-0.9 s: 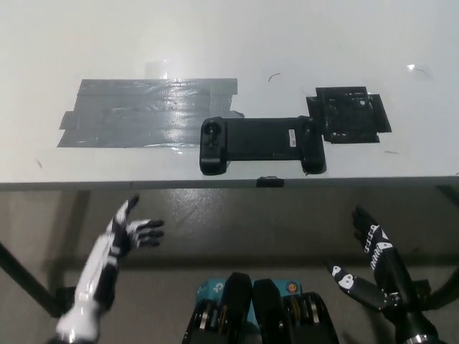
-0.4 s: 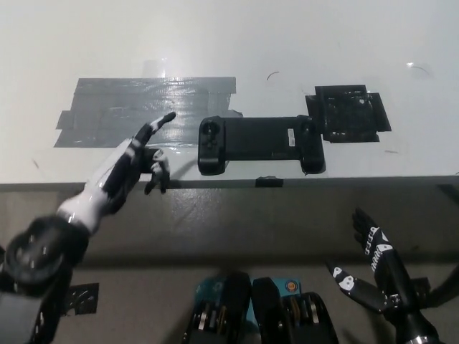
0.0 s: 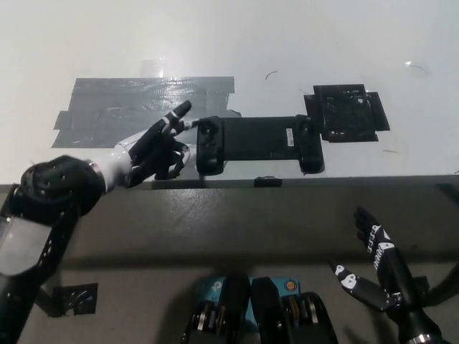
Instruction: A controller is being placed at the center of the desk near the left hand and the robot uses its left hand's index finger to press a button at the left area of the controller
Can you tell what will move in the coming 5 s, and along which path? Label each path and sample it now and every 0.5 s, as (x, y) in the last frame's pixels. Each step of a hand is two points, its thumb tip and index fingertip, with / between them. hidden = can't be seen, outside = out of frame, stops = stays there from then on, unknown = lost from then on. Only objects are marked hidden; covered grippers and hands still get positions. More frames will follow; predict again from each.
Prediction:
left robot hand: (189, 103)/(208, 121) (207, 118)/(217, 138) (202, 119)/(214, 143) (197, 106)/(211, 131) (196, 108)/(209, 133) (194, 112)/(207, 138) (191, 113)/(204, 141) (195, 109)/(206, 136) (199, 107)/(209, 134) (200, 110)/(209, 135) (201, 112)/(211, 137)
right robot hand: (329, 260)/(359, 208) (330, 259)/(359, 204) (330, 257)/(358, 203) (328, 254)/(355, 200) (326, 253)/(354, 199) (326, 252)/(354, 197) (326, 249)/(354, 195) (325, 244)/(353, 190) (324, 242)/(352, 187) stops

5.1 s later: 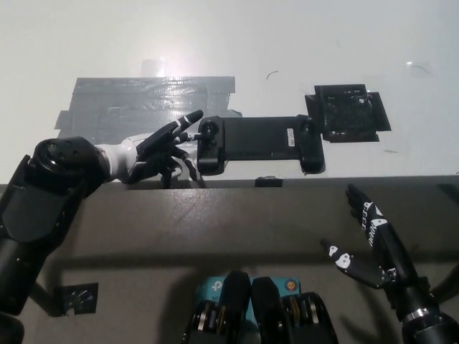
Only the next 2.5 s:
left robot hand: (201, 113)/(212, 137) (199, 121)/(212, 139) (198, 124)/(210, 143) (196, 102)/(239, 117) (175, 216)/(214, 216) (158, 250)/(185, 238)
right robot hand: (321, 240)/(349, 185) (321, 247)/(349, 192) (321, 248)/(348, 194) (318, 242)/(346, 186) (317, 234)/(343, 178) (319, 246)/(345, 191)

